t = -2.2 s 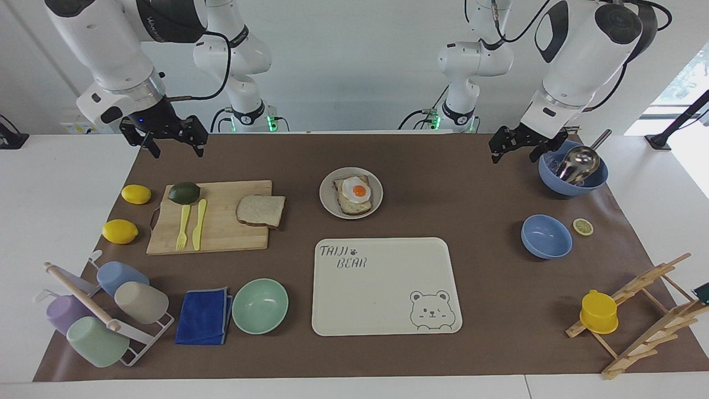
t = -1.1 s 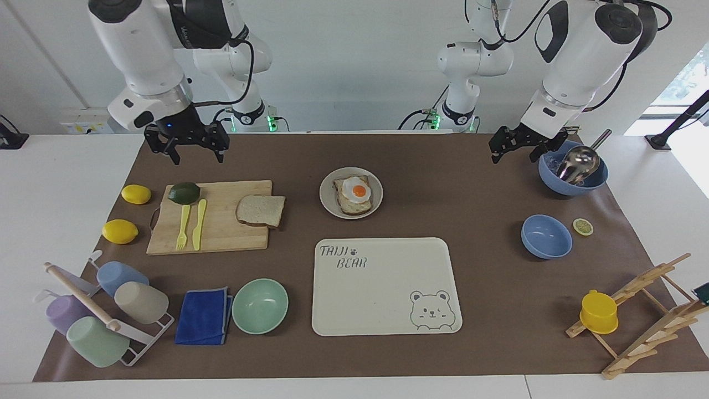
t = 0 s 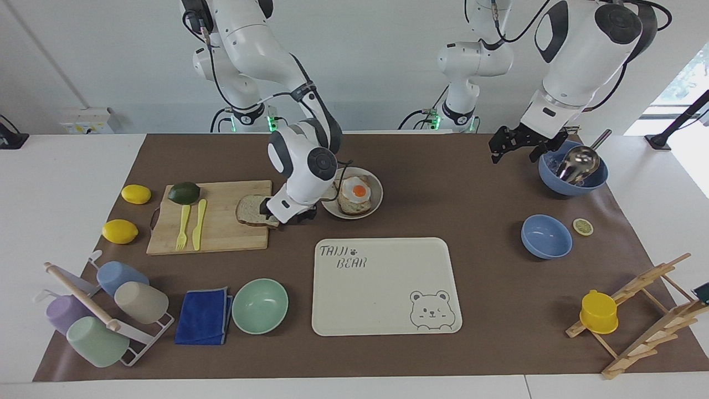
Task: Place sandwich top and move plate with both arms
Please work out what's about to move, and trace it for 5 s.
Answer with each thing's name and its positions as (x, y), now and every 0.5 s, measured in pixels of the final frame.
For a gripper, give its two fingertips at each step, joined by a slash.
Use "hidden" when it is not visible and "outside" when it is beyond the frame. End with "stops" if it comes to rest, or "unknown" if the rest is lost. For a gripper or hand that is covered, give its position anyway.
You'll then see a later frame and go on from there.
plain bread slice: (258, 211) (258, 211) (257, 209) (272, 203) (329, 191) (343, 193) stops
robot's left gripper: (497, 160)/(532, 158) (497, 160)/(532, 158) (497, 160)/(532, 158) (497, 160)/(532, 158) (497, 160)/(532, 158) (498, 160)/(533, 158) (501, 160)/(536, 158) (501, 160)/(536, 159) (472, 170)/(505, 168) (411, 177)/(441, 177) (384, 187)/(411, 188)
robot's right gripper: (268, 217)/(297, 220) (260, 211)/(288, 214) (265, 209)/(279, 211) (280, 197)/(284, 197) (341, 177)/(343, 177) (356, 183)/(358, 183) (358, 182)/(366, 182) (331, 180)/(362, 181) (201, 161)/(240, 165) (194, 159)/(233, 162) (151, 149)/(191, 150)

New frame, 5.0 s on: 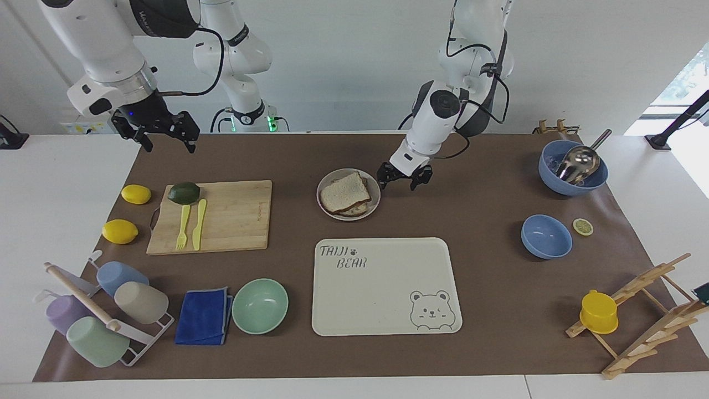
plain bread slice: (345, 193) (345, 193) (345, 193) (345, 193) (345, 193) (345, 196) (357, 209) (376, 240) (385, 260) (388, 270) (388, 274)
round beige plate: (349, 194) (349, 194) (349, 194) (349, 194) (349, 194) (349, 196) (362, 208) (381, 238) (391, 260) (395, 270) (393, 273)
bread slice with fried egg: (350, 196) (350, 196) (350, 196) (350, 196) (350, 196) (351, 199) (364, 212) (383, 243) (393, 264) (396, 275) (394, 278)
robot's left gripper: (383, 187)/(410, 188) (374, 192)/(396, 192) (373, 192)/(389, 192) (375, 193)/(385, 193) (375, 194)/(382, 193) (377, 193)/(378, 193) (391, 199)/(392, 199) (414, 229)/(415, 229) (428, 266)/(429, 266) (431, 270)/(432, 270) (430, 272)/(431, 272)

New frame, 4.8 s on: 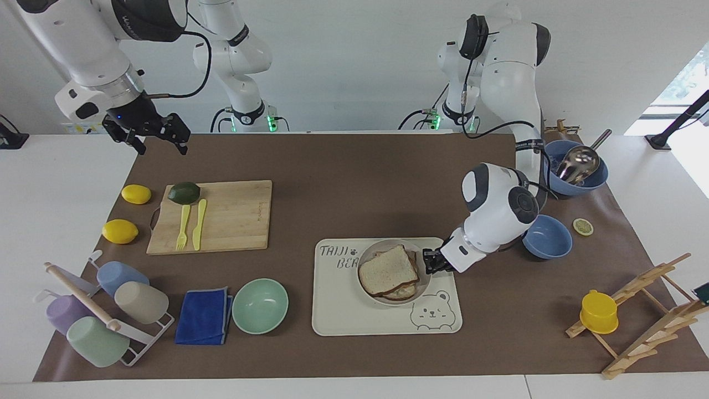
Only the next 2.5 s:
robot's left gripper: (429, 271)/(431, 272) (427, 273)/(440, 275) (450, 268)/(480, 272) (518, 210)/(553, 212) (527, 154)/(563, 154) (515, 144)/(549, 143)

